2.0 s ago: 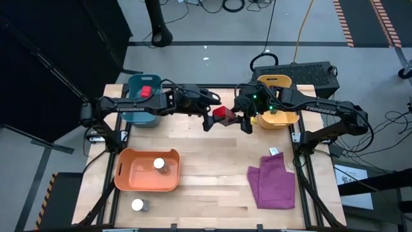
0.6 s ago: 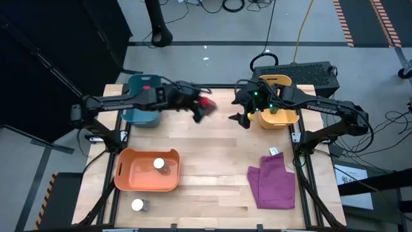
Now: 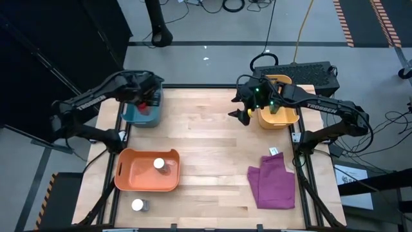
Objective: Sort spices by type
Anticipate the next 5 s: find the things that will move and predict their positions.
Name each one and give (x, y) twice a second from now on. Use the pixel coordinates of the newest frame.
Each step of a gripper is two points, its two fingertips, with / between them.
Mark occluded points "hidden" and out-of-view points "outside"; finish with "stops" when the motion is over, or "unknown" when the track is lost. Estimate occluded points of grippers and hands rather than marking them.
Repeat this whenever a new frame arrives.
red-lidded spice container: (147, 100) (144, 101) (144, 106) stops
robot's left gripper: (139, 99)/(149, 101) (140, 96)/(150, 97) (141, 102)/(149, 103) (139, 105)/(148, 106) (139, 105)/(149, 106) (139, 100)/(149, 101) (141, 91)/(147, 91) (146, 92)/(146, 92) (146, 92)/(146, 92) (143, 97)/(144, 97) (132, 106)/(133, 106)

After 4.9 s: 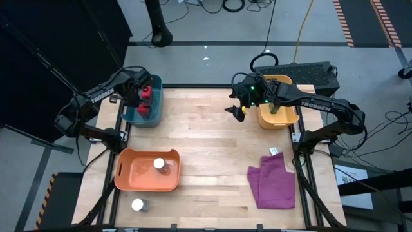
robot's left gripper: (132, 106)/(132, 106) (138, 107)/(138, 107) (139, 109)/(140, 109) (139, 109)/(140, 109) (140, 102)/(141, 102) (158, 107)/(159, 107) (172, 160)/(172, 160) (141, 208)/(141, 208) (141, 194)/(142, 194) (129, 198)/(138, 201) (130, 198)/(140, 202)
robot's right gripper: (225, 109)/(229, 98) (225, 108)/(229, 97) (225, 108)/(229, 97) (225, 108)/(229, 97) (225, 108)/(229, 97) (225, 117)/(228, 106) (236, 138)/(236, 127) (242, 155)/(241, 145) (240, 153)/(240, 143) (237, 153)/(238, 144) (232, 156)/(233, 147)

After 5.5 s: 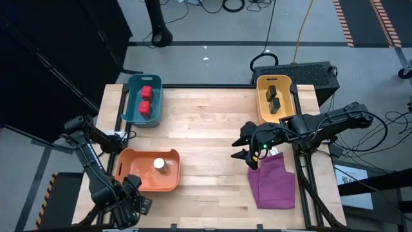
robot's left gripper: (131, 200)/(140, 204) (127, 203)/(138, 207) (129, 202)/(142, 206) (132, 202)/(144, 207) (134, 204)/(143, 207) (137, 214)/(146, 219) (150, 177)/(158, 184) (151, 166)/(159, 173) (130, 161)/(138, 165) (134, 157)/(141, 163) (137, 158)/(144, 163)

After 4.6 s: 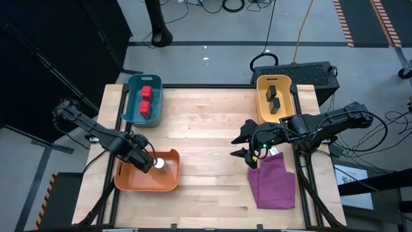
robot's left gripper: (133, 157)/(141, 162) (137, 158)/(144, 163) (135, 157)/(143, 162) (132, 161)/(141, 167) (129, 163)/(137, 170) (127, 164)/(135, 170) (132, 154)/(132, 155) (137, 155)/(137, 155) (139, 159)/(139, 159) (135, 179)/(135, 179) (136, 172)/(136, 172)

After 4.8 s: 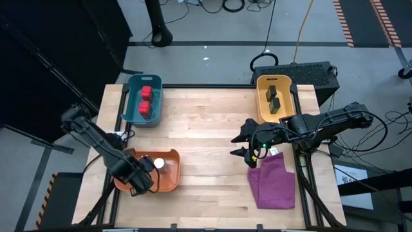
robot's left gripper: (136, 175)/(136, 175) (135, 172)/(135, 172) (136, 171)/(136, 171) (152, 170)/(152, 171) (187, 144)/(187, 144) (185, 127)/(185, 127) (162, 118)/(162, 118) (158, 119)/(158, 119) (149, 125)/(149, 125) (158, 138)/(158, 139) (159, 139)/(159, 140)
robot's right gripper: (230, 152)/(232, 142) (230, 152)/(232, 143) (230, 152)/(232, 143) (230, 149)/(231, 139) (223, 152)/(220, 140) (237, 135)/(231, 123) (259, 134)/(255, 122) (276, 137)/(273, 125) (276, 142)/(272, 130) (264, 145)/(261, 134) (263, 144)/(261, 134)

